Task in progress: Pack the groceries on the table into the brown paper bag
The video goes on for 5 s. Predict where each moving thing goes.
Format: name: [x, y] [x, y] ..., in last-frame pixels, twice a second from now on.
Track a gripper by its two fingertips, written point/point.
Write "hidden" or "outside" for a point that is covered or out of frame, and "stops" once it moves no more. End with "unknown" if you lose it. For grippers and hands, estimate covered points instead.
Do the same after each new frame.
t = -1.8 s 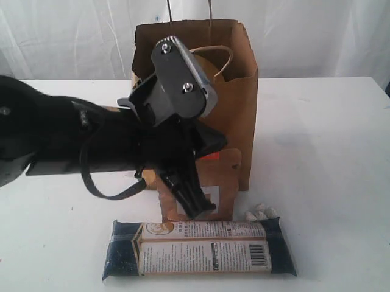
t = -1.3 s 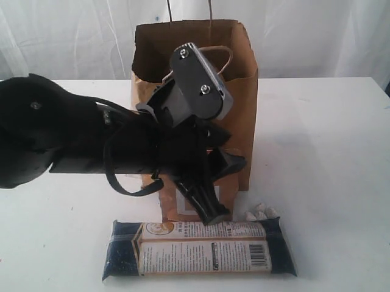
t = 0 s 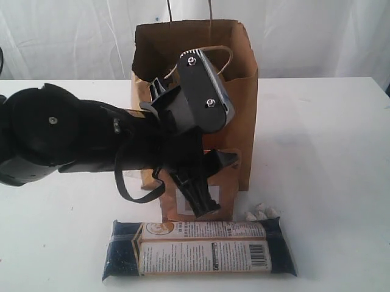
brown pouch with white square: [199, 185] [200, 186] [200, 188] [206, 198] [175, 119] [139, 21] [158, 4] [196, 12] [214, 29] [219, 36] [240, 41]
robot's left gripper: [219, 124]/[241, 159] [206, 146]/[225, 178] [218, 179]/[220, 182] [216, 147]/[218, 150] [189, 101]/[191, 107] outside outside outside outside outside/[224, 8] outside/[230, 24]

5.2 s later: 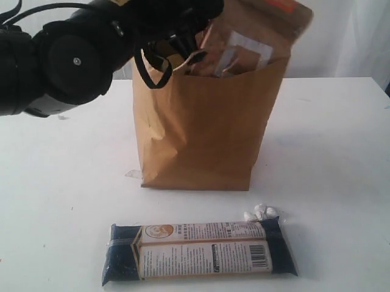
brown pouch with white square: [251, 43] [253, 62] stops

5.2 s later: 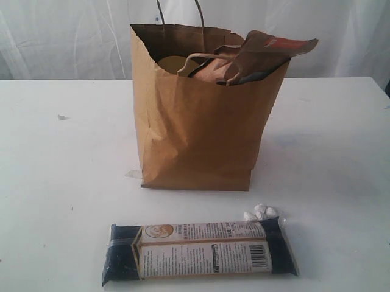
robot's right gripper: outside outside outside outside outside outside [370, 193]/[371, 193] [288, 218]/[288, 218] [269, 215]/[283, 208] [269, 218]/[282, 212] [272, 216]/[275, 214]

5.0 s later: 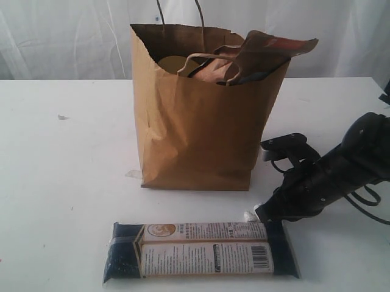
small white wrapped candy: hidden [268, 210] [285, 160] [313, 26] hidden hidden hidden hidden hidden hidden hidden
robot's right gripper: [272, 216]/[275, 214] [285, 208]/[288, 206] [302, 215]/[305, 214] outside outside outside outside [384, 91]/[384, 91] [322, 187]/[324, 187] [272, 211]/[297, 200] [255, 214]/[278, 205]

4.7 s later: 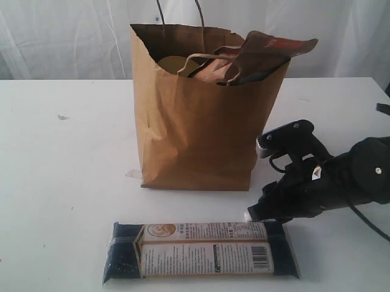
small white wrapped candy: hidden hidden hidden hidden [252, 113] [205, 19] hidden hidden hidden hidden hidden
robot's right gripper: [262, 207]/[286, 196] [251, 209]/[274, 200] [258, 207]/[264, 204] [271, 198]/[275, 196] [267, 159]/[270, 157] outside [184, 6]/[192, 5] [184, 7]/[196, 6] outside [389, 69]/[389, 69] [318, 190]/[318, 190]

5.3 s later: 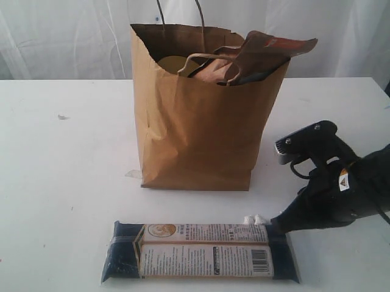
small white wrapped candy: [260, 220] [260, 220] [260, 220] hidden hidden hidden hidden hidden [253, 230] [272, 260] hidden
robot's right gripper: [300, 210]/[302, 209] [271, 216]/[284, 208] [261, 227]/[284, 214] [265, 216]/[272, 213] [258, 222]/[271, 216] [261, 218]/[267, 215] [263, 218]/[265, 217] [263, 212]/[264, 211] [270, 218]/[271, 217] [280, 268]/[281, 267] [208, 40]/[210, 41]

